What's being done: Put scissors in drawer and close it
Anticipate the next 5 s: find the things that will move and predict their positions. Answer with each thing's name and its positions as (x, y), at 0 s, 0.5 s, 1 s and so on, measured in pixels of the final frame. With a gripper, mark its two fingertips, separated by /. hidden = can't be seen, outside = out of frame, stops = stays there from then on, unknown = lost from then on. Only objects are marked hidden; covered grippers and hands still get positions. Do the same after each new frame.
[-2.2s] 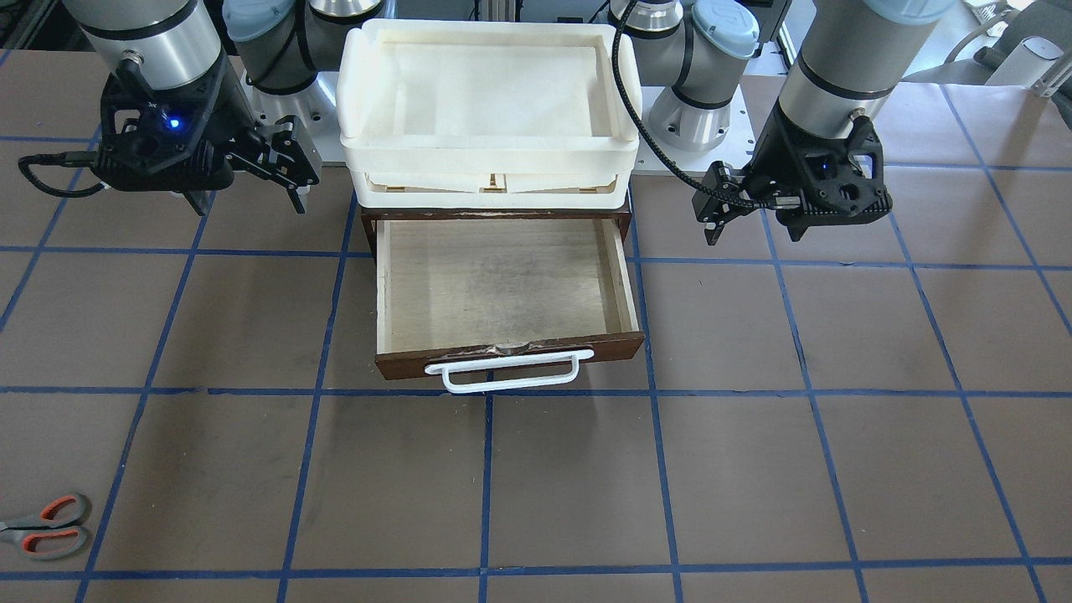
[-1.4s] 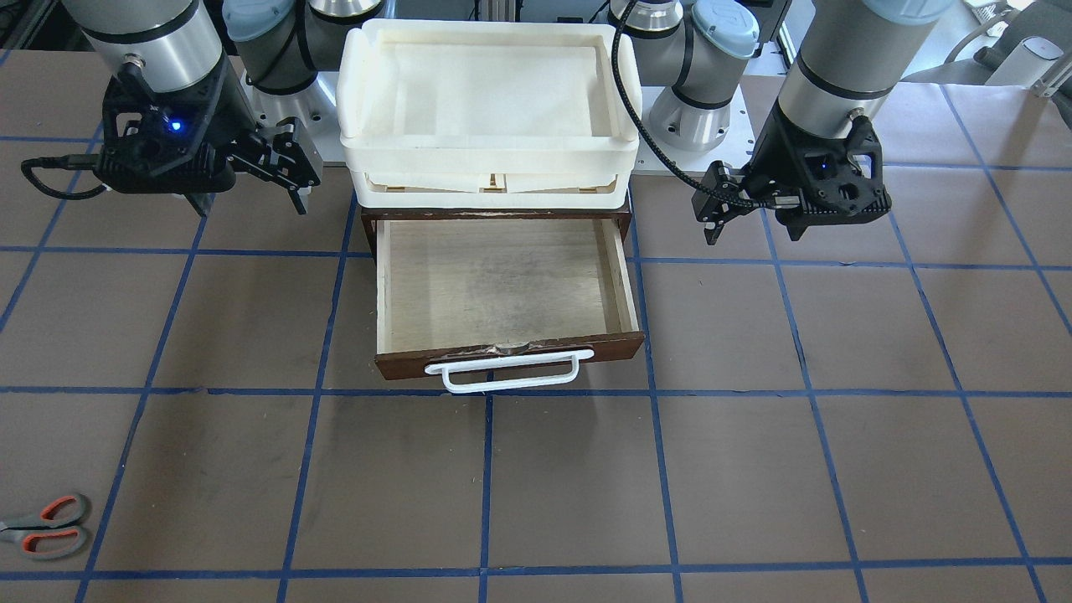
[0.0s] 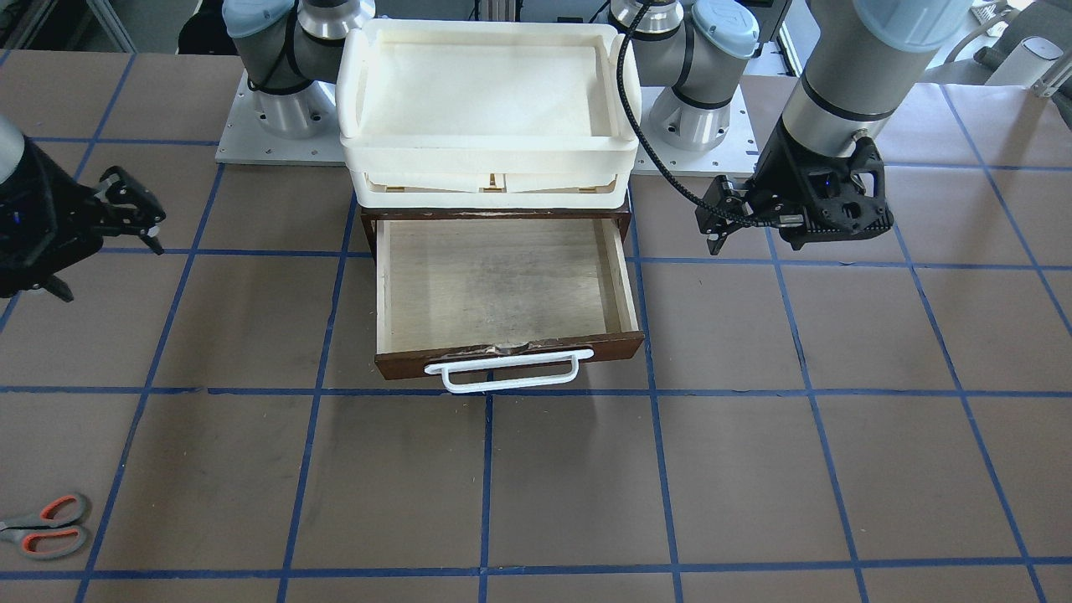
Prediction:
scissors with orange-grey handles: (22, 529) (22, 529) (22, 529) (22, 529) (22, 527) (23, 525) (12, 514) (36, 468) (114, 378) (192, 289) (315, 281)
left gripper: (67, 300)/(159, 253) (40, 381)/(105, 340) (13, 461)/(52, 427) (1, 514)/(27, 477) (4, 536)/(28, 495) (9, 539)/(21, 508) outside outside outside (164, 312)/(172, 286) (295, 304)/(299, 280)

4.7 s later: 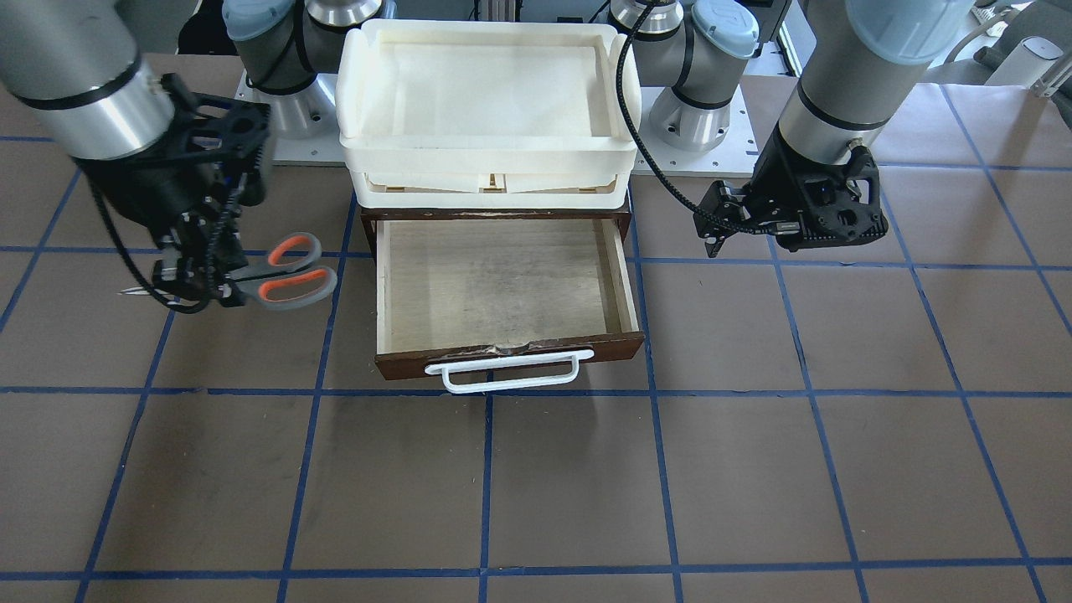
scissors with orange-grey handles: (246, 278) (348, 282) (449, 285) (524, 289) (524, 290) (522, 288) (521, 287) (519, 287) (519, 290) (518, 295) (514, 302)
left gripper: (221, 303)/(226, 278) (330, 304)/(334, 281) (440, 304)/(441, 284) (521, 305)/(521, 287) (521, 306)/(521, 288) (520, 305)/(520, 286) (519, 303)/(519, 284) (517, 302)/(517, 283) (517, 304)/(517, 284) (516, 309)/(516, 285) (500, 314)/(505, 284)

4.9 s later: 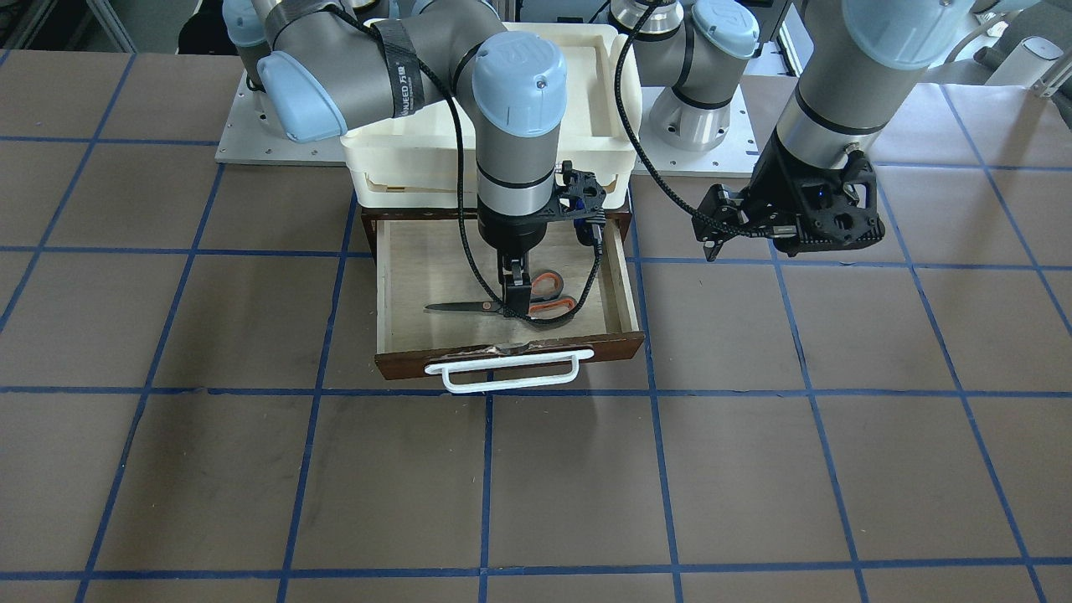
left gripper: (516, 318)/(516, 288) (397, 288)/(434, 258) (278, 257)/(353, 227) (159, 227)/(271, 196) (180, 203)/(285, 185) (202, 180)/(301, 174) (219, 163)/(313, 166) stops
right gripper: (710, 260)/(791, 256) (715, 268)/(796, 263) (720, 276)/(802, 271) (725, 285)/(807, 278) (730, 281)/(815, 274) (735, 276)/(822, 270) (734, 283)/(823, 276) (716, 322)/(805, 316) (698, 361)/(786, 355) (656, 393)/(745, 388) (590, 418)/(682, 415)

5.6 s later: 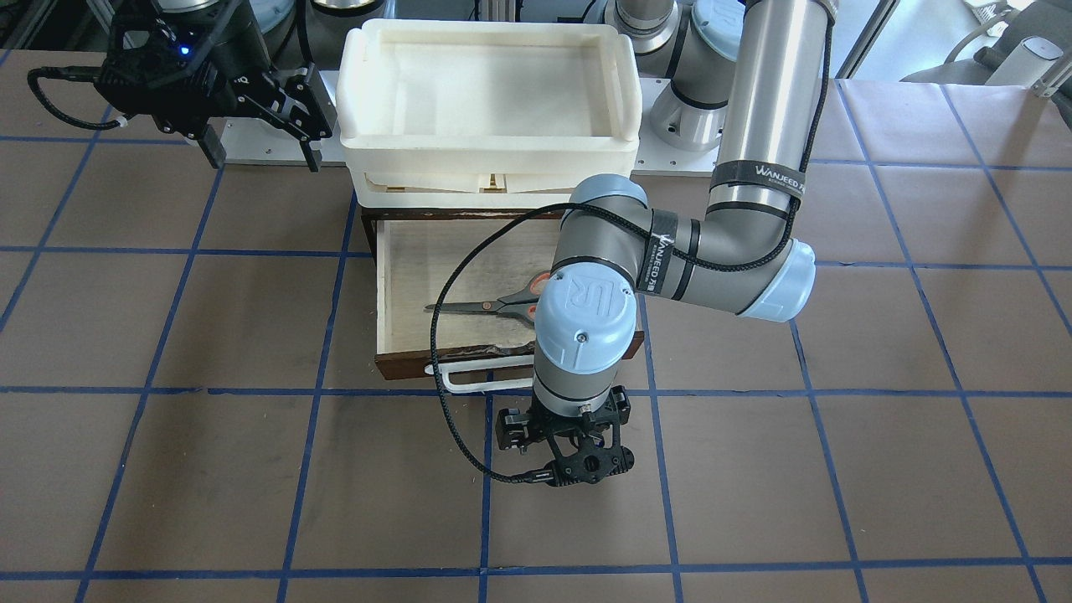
scissors with orange-grey handles: (514, 303) (514, 303) (514, 302) (513, 291) (512, 280) (511, 269) (511, 258) (509, 246) (507, 235) hidden hidden
wooden drawer with white handle: (506, 298) (506, 298) (506, 297) (505, 286) (503, 275) (502, 264) (500, 253) (499, 242) (497, 231) (496, 223) (496, 216)
right gripper: (509, 449)/(603, 447) (507, 425)/(598, 424) (504, 402)/(593, 401) (505, 387)/(593, 385) (505, 372)/(593, 370) (505, 358)/(592, 356) (503, 347)/(590, 345) (498, 335)/(583, 333) (494, 323)/(576, 321) (495, 313)/(576, 311) (496, 303)/(575, 302)

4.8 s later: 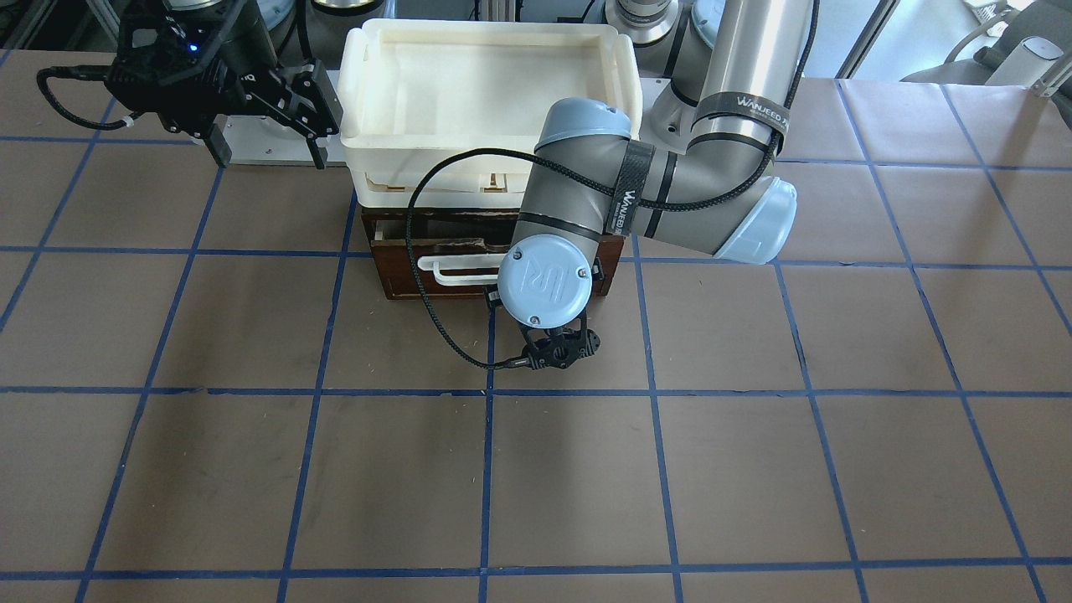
left gripper: (223, 166)/(320, 168) (223, 166)/(320, 167) (223, 166)/(320, 166) (223, 166)/(320, 166) (223, 166)/(320, 166) (221, 167)/(319, 168) (213, 170)/(312, 172) (200, 174)/(301, 178) (191, 179)/(293, 184) stops
right gripper: (496, 307)/(576, 305) (495, 298)/(574, 297) (494, 290)/(572, 289) (496, 294)/(574, 292) (503, 317)/(588, 317) (543, 356)/(639, 355) (631, 364)/(733, 364) (746, 343)/(848, 344) (782, 305)/(882, 307) (764, 276)/(860, 278) (745, 269)/(838, 268)

